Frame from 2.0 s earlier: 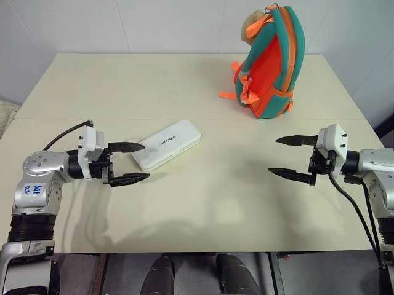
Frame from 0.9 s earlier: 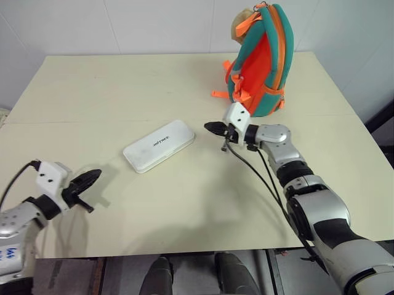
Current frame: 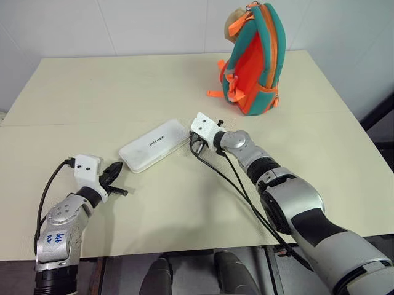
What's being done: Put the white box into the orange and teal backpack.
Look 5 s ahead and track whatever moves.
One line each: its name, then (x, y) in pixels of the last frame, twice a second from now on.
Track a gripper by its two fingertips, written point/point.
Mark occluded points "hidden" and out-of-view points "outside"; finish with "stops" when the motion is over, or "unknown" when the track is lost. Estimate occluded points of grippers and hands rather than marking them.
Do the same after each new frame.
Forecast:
white box: (155, 146) (154, 145) (159, 143) (158, 144) (157, 144) (156, 143) (155, 142) (156, 141) (157, 144) (173, 155) (176, 159)
orange and teal backpack: (255, 62) (255, 62) (257, 63) (256, 63) (255, 62) (256, 62) (256, 62) (258, 63) (258, 61) (264, 62) (259, 63)
tan plush zipper charm: (238, 26) (238, 26) (241, 27) (239, 26) (238, 26) (238, 26) (239, 26) (241, 26) (241, 24) (247, 25) (241, 26)
left gripper: (121, 162)/(122, 163) (125, 163)/(126, 165) (134, 167)/(135, 168) (124, 168)/(126, 170) (124, 160)/(126, 162) (119, 158)/(121, 159) (111, 155)/(113, 156) (119, 135)/(120, 136) (144, 125)/(145, 127) (172, 136)/(172, 137) (155, 128)/(155, 130)
right gripper: (188, 132)/(188, 134) (185, 141)/(185, 143) (196, 151)/(196, 153) (205, 124)/(204, 126) (191, 131)/(190, 133) (187, 137)/(187, 139) (184, 145)/(183, 147) (186, 148)/(186, 150) (194, 145)/(193, 147) (195, 143)/(194, 145) (198, 141)/(198, 143)

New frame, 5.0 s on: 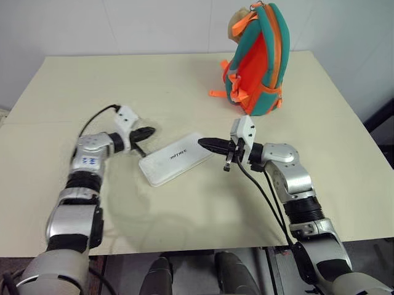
white box: (176, 159) (177, 159) (177, 159) (176, 166) (176, 171) (176, 173) (180, 172) (191, 175) (196, 176) stops
orange and teal backpack: (259, 63) (259, 63) (259, 63) (260, 64) (261, 64) (262, 64) (266, 65) stops
tan plush zipper charm: (241, 26) (243, 27) (241, 27) (243, 27) (245, 28) (245, 28) (249, 28) stops
left gripper: (155, 128)/(155, 130) (130, 164)/(131, 166) (140, 166)/(142, 168) (134, 173)/(135, 175) (126, 181)/(128, 183) (138, 187)/(139, 188) (144, 177)/(145, 179) (154, 170)/(154, 173) (155, 171)/(156, 173) (146, 168)/(152, 170) (144, 164)/(154, 167)
right gripper: (198, 141)/(198, 143) (229, 133)/(228, 135) (210, 143)/(209, 146) (210, 149)/(209, 152) (211, 154)/(210, 157) (209, 153)/(209, 154) (217, 161)/(217, 163) (230, 175)/(230, 177) (238, 173)/(238, 177) (251, 165)/(246, 173) (255, 164)/(245, 175)

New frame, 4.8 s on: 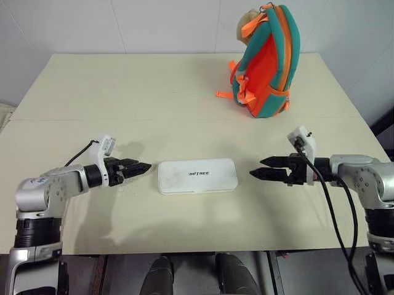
white box: (198, 176) (199, 177) (200, 177) (202, 176) (202, 177) (201, 178) (190, 169) (183, 166) (179, 166) (177, 165) (173, 160)
orange and teal backpack: (267, 65) (270, 64) (272, 64) (274, 65) (275, 65) (273, 65) (272, 64) (272, 63) (269, 62) (262, 61) (257, 62)
tan plush zipper charm: (251, 27) (253, 26) (255, 26) (258, 27) (259, 28) (256, 27) (255, 26) (256, 25) (252, 24) (244, 25) (238, 25)
left gripper: (139, 162)/(151, 165) (151, 167)/(159, 169) (161, 171)/(167, 171) (169, 174)/(176, 172) (179, 174)/(186, 172) (182, 179)/(186, 178) (172, 173)/(177, 171) (166, 172)/(170, 170) (162, 173)/(166, 171) (161, 173)/(165, 171) (158, 167)/(162, 165)
right gripper: (260, 162)/(249, 173) (248, 167)/(237, 178) (242, 170)/(231, 182) (240, 171)/(227, 183) (239, 171)/(226, 184) (238, 170)/(225, 184) (246, 159)/(233, 172) (268, 106)/(254, 117) (285, 71)/(270, 81) (284, 74)/(271, 84) (275, 77)/(268, 84)

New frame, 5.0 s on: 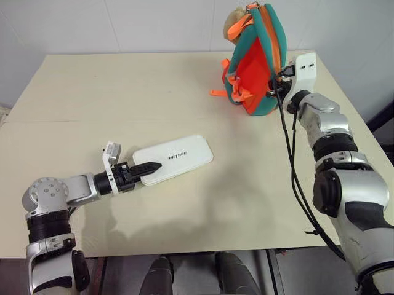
white box: (173, 160) (165, 152) (172, 150) (175, 149) (178, 148) (172, 149) (164, 152) (155, 151) (129, 144) (114, 134) (120, 115)
orange and teal backpack: (257, 62) (276, 98) (295, 108) (298, 110) (299, 111) (296, 108) (292, 104) (288, 101) (258, 111) (242, 135) (244, 147)
tan plush zipper charm: (238, 25) (243, 62) (260, 71) (263, 73) (264, 73) (262, 69) (259, 63) (256, 60) (221, 86) (208, 124) (211, 142)
left gripper: (158, 167)/(162, 165) (151, 160)/(155, 158) (157, 158)/(162, 156) (160, 157)/(165, 155) (163, 156)/(167, 154) (157, 158)/(162, 156) (150, 161)/(154, 158) (142, 161)/(145, 159) (116, 157)/(120, 154) (100, 154)/(102, 150) (101, 143)/(102, 139)
right gripper: (275, 77)/(268, 84) (302, 123)/(295, 127) (322, 132)/(312, 140) (353, 125)/(325, 138) (312, 127)/(287, 145) (282, 119)/(264, 133) (259, 107)/(248, 114) (239, 99)/(235, 99) (233, 125)/(227, 127) (243, 167)/(238, 171) (248, 185)/(245, 190)

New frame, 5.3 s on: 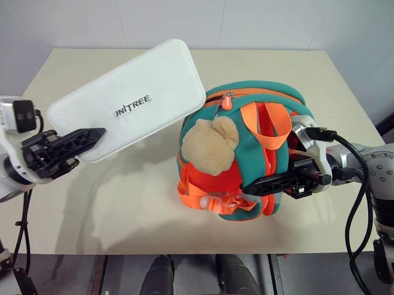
white box: (128, 102) (144, 117) (165, 133) (208, 134) hidden hidden hidden hidden hidden hidden hidden
orange and teal backpack: (244, 149) (245, 150) (246, 151) (245, 151) (247, 154) (242, 154) (244, 152) (242, 151) (241, 151) (240, 151) (252, 137)
tan plush zipper charm: (210, 145) (210, 145) (209, 142) (205, 142) (202, 144) (195, 143) (198, 142) (198, 140) (187, 137) (158, 154) (172, 155)
left gripper: (105, 135)/(106, 130) (121, 139)/(123, 137) (142, 139)/(144, 141) (191, 133)/(191, 138) (211, 142)/(210, 147) (202, 119)/(197, 144) (177, 120)/(172, 151) (192, 122)/(190, 154) (176, 128)/(179, 139) (150, 150)/(153, 155) (165, 148)/(168, 158)
right gripper: (246, 186)/(242, 191) (244, 189)/(241, 194) (240, 190)/(237, 195) (235, 190)/(231, 195) (228, 192)/(225, 197) (226, 191)/(222, 196) (226, 189)/(222, 194) (224, 187)/(221, 192) (222, 187)/(219, 192) (222, 185)/(219, 190) (230, 162)/(226, 173)

